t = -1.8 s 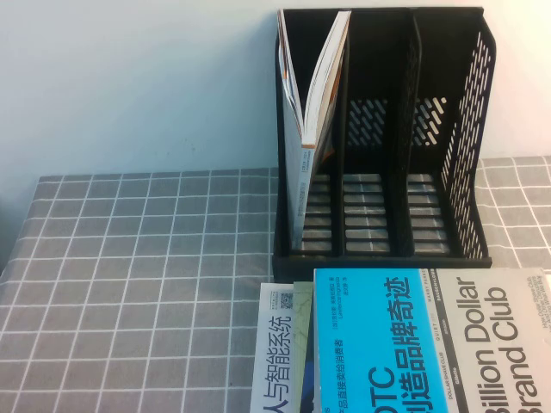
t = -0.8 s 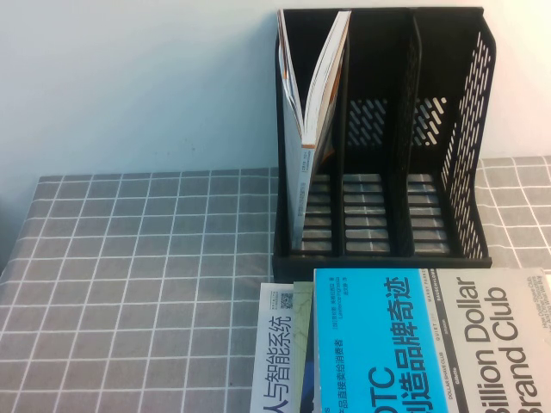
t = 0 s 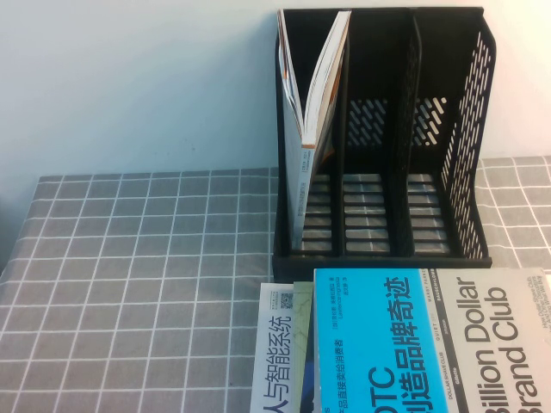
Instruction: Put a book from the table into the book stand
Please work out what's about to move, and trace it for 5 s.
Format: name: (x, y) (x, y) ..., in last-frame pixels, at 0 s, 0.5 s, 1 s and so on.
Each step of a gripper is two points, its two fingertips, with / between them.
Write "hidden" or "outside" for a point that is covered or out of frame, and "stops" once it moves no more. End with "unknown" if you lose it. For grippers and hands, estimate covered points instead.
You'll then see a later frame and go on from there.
blue and grey paperback book: (439, 356) (439, 356) (439, 356) (439, 356) (439, 356) (439, 356) (439, 356) (439, 356) (439, 356) (439, 356) (415, 355)
robot's left gripper: outside outside (14, 408)/(14, 408) outside outside outside outside (60, 257)/(60, 257) (98, 298)/(98, 298) (165, 340)/(165, 340) (170, 322)/(170, 322)

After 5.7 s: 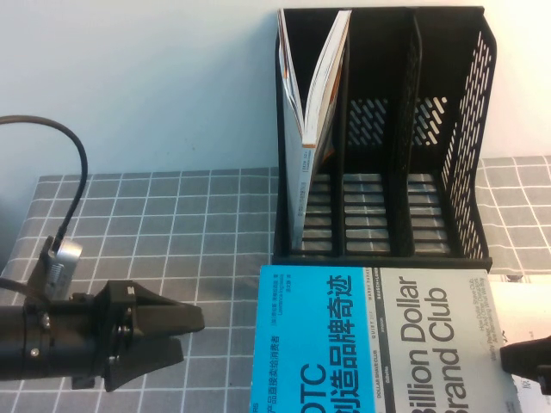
blue and grey paperback book: (381, 354) (375, 356) (374, 356) (374, 357) (365, 326) (342, 247) (319, 169) (319, 118) (347, 111) (346, 118) (349, 120)
robot's left gripper: (177, 338)/(192, 307) (209, 356)/(225, 320) (237, 358)/(248, 320) (266, 359)/(273, 342) (268, 354)/(273, 342) (256, 305)/(263, 295) (210, 113)/(223, 102) (287, 56)/(307, 52) (308, 19)/(329, 14) (314, 29)/(333, 25) (321, 37)/(339, 33)
robot's right gripper: (510, 361)/(510, 361) (504, 369)/(504, 369) (503, 370)/(504, 369) (503, 369)/(504, 369) (517, 359)/(518, 358) outside outside outside outside stops

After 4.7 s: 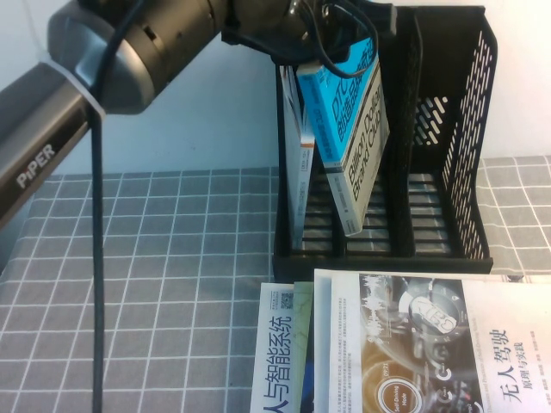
blue and grey paperback book: (346, 120) (351, 116) (356, 101) (358, 120) (363, 129) (368, 138) (375, 145) (385, 146) stops
robot's left gripper: (316, 42)/(335, 38) (325, 39)/(343, 35) (328, 20)/(347, 17) (335, 46)/(352, 45) (333, 41)/(350, 40) (327, 41)/(359, 37) (322, 3)/(329, 3) outside (154, 261)/(154, 261) (107, 305)/(107, 305) (106, 304)/(106, 304)

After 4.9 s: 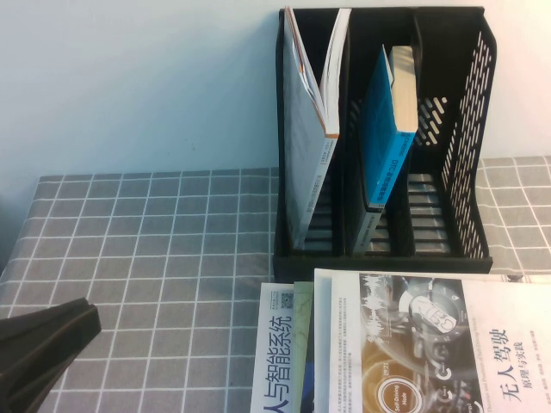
robot's left gripper: (107, 305)/(108, 306) (7, 295)/(7, 295) outside outside outside stops

